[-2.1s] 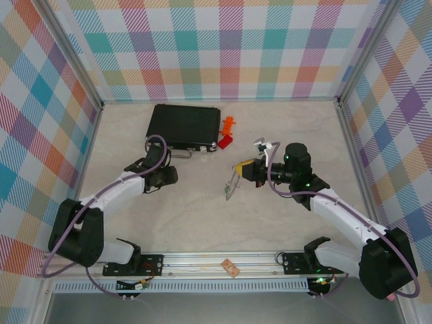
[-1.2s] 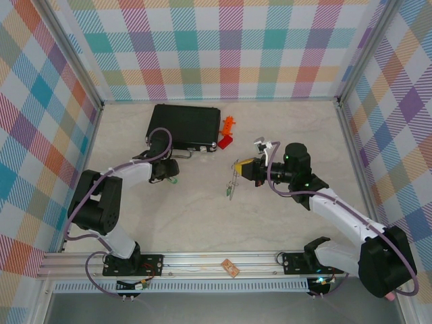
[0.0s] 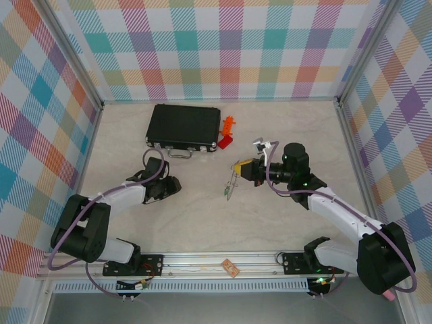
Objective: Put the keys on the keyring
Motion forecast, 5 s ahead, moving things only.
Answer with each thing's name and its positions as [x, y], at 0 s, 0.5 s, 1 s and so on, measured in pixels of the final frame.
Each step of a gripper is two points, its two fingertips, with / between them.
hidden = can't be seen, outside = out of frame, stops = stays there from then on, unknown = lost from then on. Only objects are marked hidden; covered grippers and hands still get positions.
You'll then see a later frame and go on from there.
key with green tag: hidden hidden hidden [175, 182] [175, 182] [175, 182] [175, 182] [175, 182] [175, 182] [174, 167] [174, 168]
robot's left gripper: [170, 190]/[177, 187] [170, 188]/[177, 185] [182, 184]/[189, 181] [169, 164]/[176, 161] [163, 178]/[167, 175] [167, 180]/[172, 176] [168, 180]/[172, 176] [168, 181]/[171, 178] [171, 178]/[171, 178] [169, 167]/[169, 167] [177, 158]/[177, 158]

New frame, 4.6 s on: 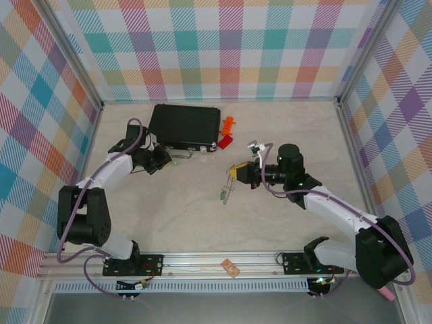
key with green tag: [173, 161] [174, 170] [173, 177] [174, 181] [182, 184] stops
robot's left gripper: [170, 161]/[171, 161] [179, 161]/[179, 161] [172, 174]/[172, 174] [173, 180]/[173, 180] [178, 179]/[178, 178] stops

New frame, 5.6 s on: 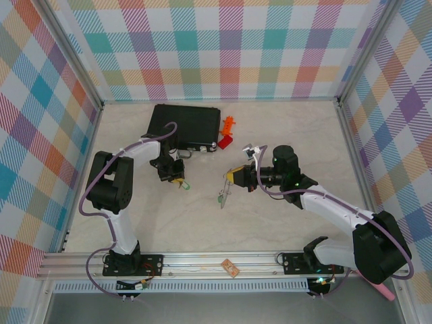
large metal keyring: [226, 188] [226, 188] [226, 188] [226, 188] [230, 183] [233, 179] [235, 180] [233, 185] [234, 183] [232, 184] [229, 185]
key with green tag: [184, 185] [184, 184] [184, 183] [191, 171] hidden [214, 160] [220, 165] [225, 170] [225, 174] stops
key with green tag: [220, 198] [220, 198] [220, 198] [221, 198] [223, 193] [226, 185] [227, 186] [228, 192] [229, 193] [225, 194] [224, 195]
robot's left gripper: [179, 180]/[181, 180] [178, 181]/[180, 180] [179, 180]/[179, 180] [186, 166]/[186, 166] [200, 158]/[200, 158] [210, 156]/[211, 156] [219, 160]/[219, 160] [225, 166]/[225, 166] [225, 168]/[225, 168] [225, 171]/[225, 171] [225, 172]/[225, 172]
robot's right gripper: [227, 176]/[227, 176] [227, 176]/[227, 176] [227, 176]/[227, 176] [227, 176]/[227, 176] [231, 171]/[231, 171] [238, 162]/[238, 162] [239, 167]/[239, 167] [235, 170]/[235, 170] [235, 169]/[235, 169] [232, 172]/[232, 172] [231, 173]/[231, 173]

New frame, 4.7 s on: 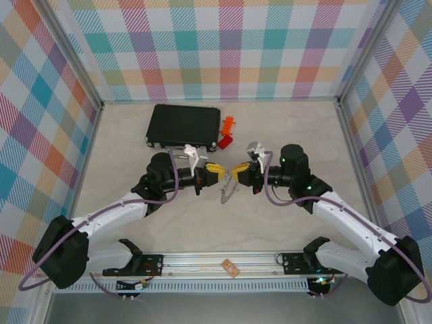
large metal keyring: [230, 185] [228, 186] [229, 185] [229, 185] [229, 184] [229, 183] [231, 182] [230, 183] [229, 183] [230, 179] [229, 176]
key with green tag: [223, 194] [224, 196] [224, 195] [224, 195] [223, 194] [222, 191] [224, 191] [225, 193] [222, 192] [223, 188] [224, 185]
robot's left gripper: [225, 171]/[225, 171] [225, 172]/[225, 172] [226, 173]/[226, 173] [225, 172]/[225, 172] [225, 173]/[225, 173] [224, 169]/[224, 170] [225, 170]/[225, 170] [226, 170]/[226, 170] [226, 170]/[227, 170] [225, 167]/[227, 174] [220, 162]/[225, 171]
robot's right gripper: [232, 173]/[232, 172] [231, 173]/[231, 173] [230, 173]/[230, 173] [231, 171]/[231, 171] [232, 169]/[232, 169] [233, 169]/[233, 169] [233, 169]/[233, 169] [232, 170]/[232, 170] [231, 169]/[231, 169] [233, 165]/[233, 165] [233, 162]/[233, 162]

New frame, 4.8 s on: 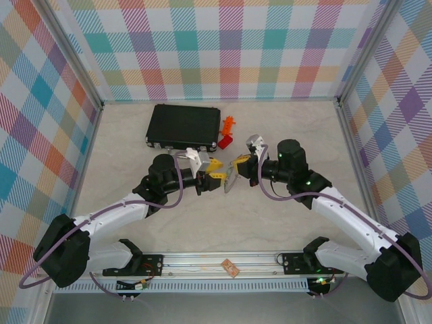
large metal keyring: [232, 176] [226, 175] [221, 175] [221, 174] [221, 173] [221, 173] [222, 173] [222, 174] [222, 175] [221, 175] [219, 170]
key with green tag: [229, 172] [224, 170] [220, 168] [220, 167] [219, 166] [219, 166] [219, 168] [218, 170] [218, 170] [218, 170] [216, 163]
key with green tag: [225, 185] [221, 185] [217, 184] [218, 182] [217, 181] [218, 182] [220, 185] [222, 186] [223, 185] [218, 185] [214, 178]
robot's left gripper: [223, 166]/[226, 175] [214, 153]/[220, 159] [220, 151]/[222, 156] [219, 152]/[221, 156] [219, 153]/[220, 156] [220, 155]/[220, 156] [220, 157]/[220, 157] [218, 161]/[218, 161] [218, 161]/[218, 161] [218, 161]/[218, 161] [210, 147]/[213, 151]
robot's right gripper: [234, 163]/[234, 163] [229, 160]/[229, 160] [224, 158]/[224, 158] [224, 156]/[224, 156] [224, 156]/[224, 156] [225, 155]/[225, 155] [226, 160]/[230, 154] [225, 153]/[229, 147] [223, 165]/[225, 161] stops

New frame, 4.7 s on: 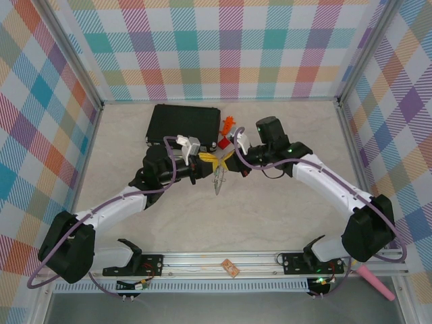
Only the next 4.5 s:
large metal keyring: [220, 175] [218, 166] [217, 157] [215, 146] [215, 151] [213, 155] stops
key with green tag: [218, 170] [215, 158] [213, 146] [213, 138] [212, 140] [209, 146] stops
key with green tag: [216, 185] [212, 174] [209, 163] [212, 157] [210, 157] [209, 165] [209, 165] [215, 164] [214, 166] [211, 166]
robot's left gripper: [216, 159]/[218, 161] [205, 141]/[207, 145] [204, 139]/[206, 143] [202, 139]/[205, 143] [199, 138]/[202, 142] [202, 131]/[205, 135] [207, 136]/[209, 140] [210, 145]/[213, 149] [213, 150]/[213, 150] [214, 152]/[214, 152]
robot's right gripper: [222, 164]/[222, 163] [222, 156]/[223, 156] [219, 140]/[219, 140] [219, 132]/[219, 131] [219, 133]/[219, 133] [215, 140]/[215, 140] stops

